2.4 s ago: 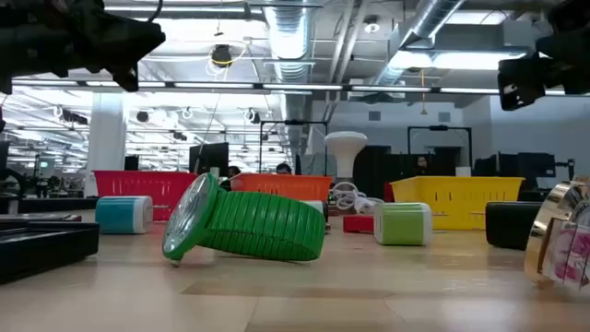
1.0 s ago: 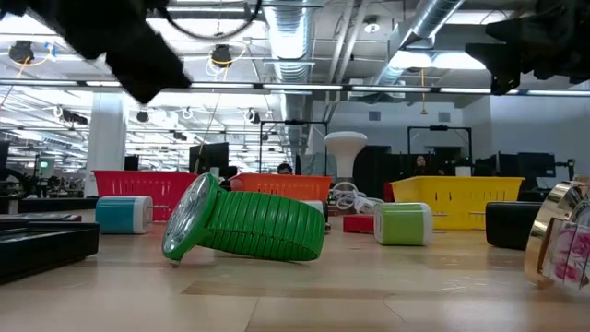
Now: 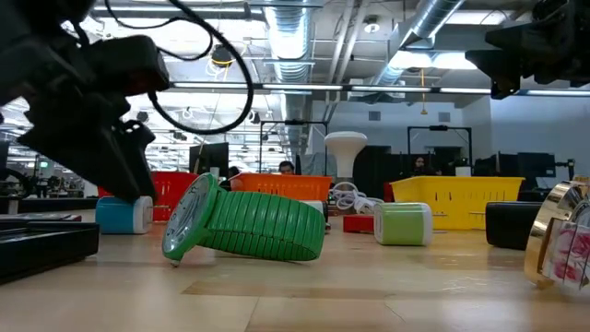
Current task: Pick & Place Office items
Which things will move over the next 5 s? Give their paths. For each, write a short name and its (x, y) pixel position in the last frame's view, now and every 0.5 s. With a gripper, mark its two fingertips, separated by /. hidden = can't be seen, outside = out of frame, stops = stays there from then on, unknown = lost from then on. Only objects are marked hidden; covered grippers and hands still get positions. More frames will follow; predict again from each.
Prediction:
blue and white USB charger: (124, 215) (141, 183) (157, 150) (173, 118) (180, 147) hidden hidden hidden hidden hidden hidden
robot's left gripper: (155, 201)/(137, 199) (141, 216)/(123, 215) (138, 214)/(128, 213) (183, 122)/(177, 115) (182, 149)/(183, 148) (180, 167)/(183, 168) (189, 162)/(193, 161) (207, 148)/(212, 144) (213, 141)/(218, 138) stops
robot's right gripper: (483, 40)/(466, 57) (483, 41)/(466, 57) (483, 41)/(466, 57) (483, 41)/(466, 57) (483, 41)/(466, 57) (482, 40)/(465, 57) (478, 42)/(461, 59) (455, 37)/(437, 54) (400, 80)/(385, 90) (373, 156)/(365, 158) (374, 202)/(378, 200)

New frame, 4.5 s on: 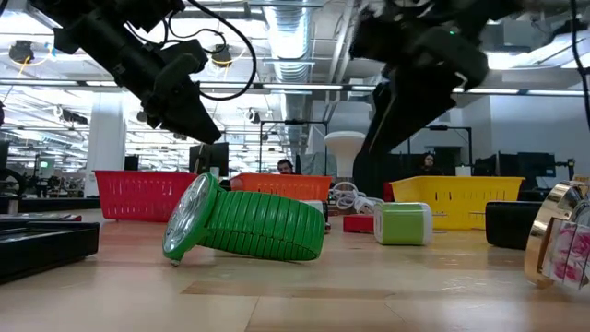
red stapler: (374, 224) (374, 224) (374, 224) (374, 224) (377, 224) (377, 224) (366, 187) hidden hidden hidden hidden
robot's right gripper: (373, 156)/(365, 158) (374, 202)/(378, 200) (379, 214)/(383, 213) (377, 215)/(385, 217) (372, 221)/(381, 223) (374, 228)/(381, 228) (365, 195)/(366, 199) (291, 138)/(296, 140) (279, 160)/(286, 162) (268, 174)/(279, 177) (276, 167)/(285, 171)

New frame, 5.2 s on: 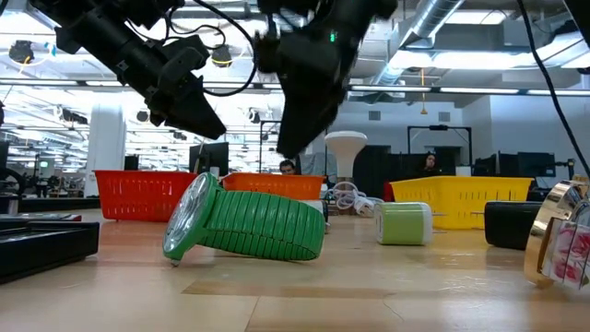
robot's right gripper: (282, 151)/(289, 156) (389, 123)/(378, 129) (516, 100)/(495, 109) outside outside outside outside outside outside outside (572, 137)/(571, 137)

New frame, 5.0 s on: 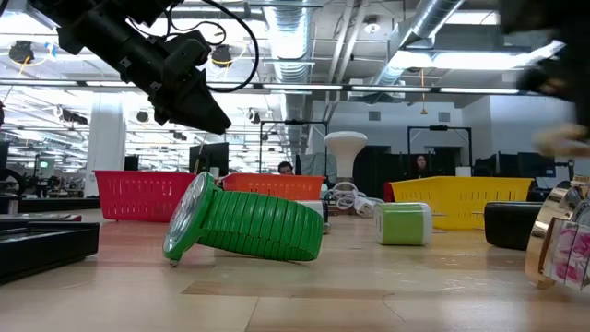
gold wristwatch: (570, 143) (453, 154) hidden hidden hidden hidden hidden hidden hidden hidden hidden
robot's left gripper: (224, 130)/(229, 125) (225, 129)/(230, 124) (226, 128)/(230, 123) (226, 127)/(231, 122) (233, 106)/(236, 98) (235, 59)/(232, 41) (264, 92)/(257, 82) (232, 160)/(219, 158) (217, 185)/(205, 187) (199, 197)/(184, 203) (210, 194)/(194, 198)
robot's right gripper: (572, 137)/(571, 137) (445, 161)/(445, 161) (443, 200)/(443, 198) (429, 161)/(429, 160) (412, 85)/(407, 90) (401, 108)/(398, 112) stops

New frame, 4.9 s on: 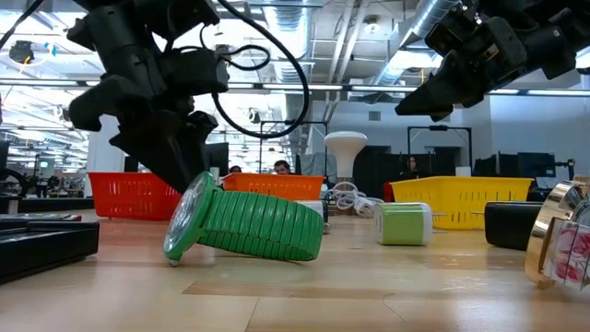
red and white USB charger: hidden hidden hidden (181, 139) (161, 140) hidden hidden hidden hidden hidden hidden
robot's left gripper: (209, 188)/(192, 191) (215, 216)/(198, 225) (216, 206)/(205, 211) (179, 141)/(173, 140) (146, 169)/(144, 172) (144, 180)/(143, 183) (174, 156)/(175, 156) (211, 111)/(209, 103) (201, 84)/(195, 67) (199, 112)/(192, 99) (212, 134)/(205, 117)

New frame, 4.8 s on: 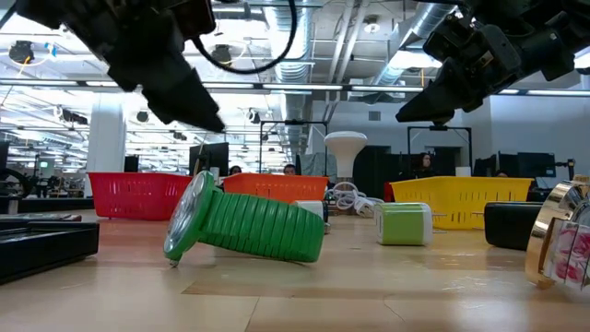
black stapler: (41, 223) (41, 223) (41, 223) (64, 211) (123, 182) (181, 153) (217, 136) hidden hidden hidden hidden
robot's left gripper: (222, 126)/(216, 111) (188, 121)/(176, 95) (91, 154)/(79, 128) (39, 227)/outside (45, 235)/(13, 234) (103, 219)/(89, 217) (253, 119)/(257, 115) (271, 176)/(273, 173) (271, 186)/(271, 184) (282, 175)/(284, 173) (283, 174)/(285, 172)
robot's right gripper: (400, 114)/(397, 119) (399, 113)/(396, 118) (396, 107)/(392, 111) (395, 105)/(391, 109) (395, 105)/(391, 109) (395, 105)/(391, 109) (394, 104)/(391, 108) (395, 105)/(392, 109) (395, 105)/(392, 109) (390, 103)/(388, 107) (383, 85)/(377, 92)

